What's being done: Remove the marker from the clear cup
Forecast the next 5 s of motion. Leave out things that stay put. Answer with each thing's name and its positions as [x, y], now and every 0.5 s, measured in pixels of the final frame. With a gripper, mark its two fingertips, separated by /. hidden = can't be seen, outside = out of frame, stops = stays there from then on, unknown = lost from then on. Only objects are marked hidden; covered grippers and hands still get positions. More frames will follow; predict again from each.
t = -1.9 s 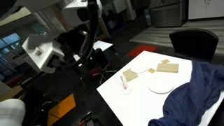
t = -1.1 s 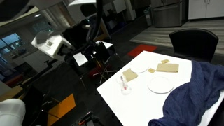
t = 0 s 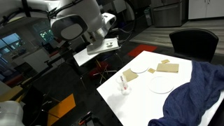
gripper: [119, 50]/[106, 53] [117, 55]/[105, 61] [118, 63]/[107, 68] [118, 63]/[108, 69] [119, 66]/[109, 71] [120, 70]/[110, 75] [120, 73]/[112, 76] [119, 76]/[114, 78] [122, 77]/[117, 78] [123, 78]/[119, 79] [124, 78]/[119, 80]

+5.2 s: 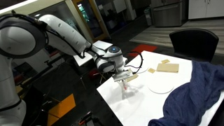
red-capped marker: [124, 83] [124, 82] [124, 82] [121, 74] [121, 69] [122, 77] [123, 85] [125, 91] [128, 94] [130, 95] [131, 95]
gripper: [125, 79]/[120, 80] [124, 79]/[121, 80] [124, 77]/[122, 78] [120, 70]/[119, 71] [120, 63]/[118, 64] [124, 70]/[121, 70] [124, 79]/[122, 79] [127, 86]/[125, 85] [131, 90]/[129, 90] [133, 91]/[131, 90] [136, 91]/[130, 88]

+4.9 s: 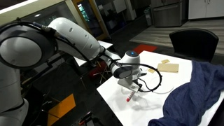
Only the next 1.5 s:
gripper: [135, 91]/[130, 89] [138, 89]/[128, 85] [137, 81]/[126, 78] [130, 75]/[119, 73]

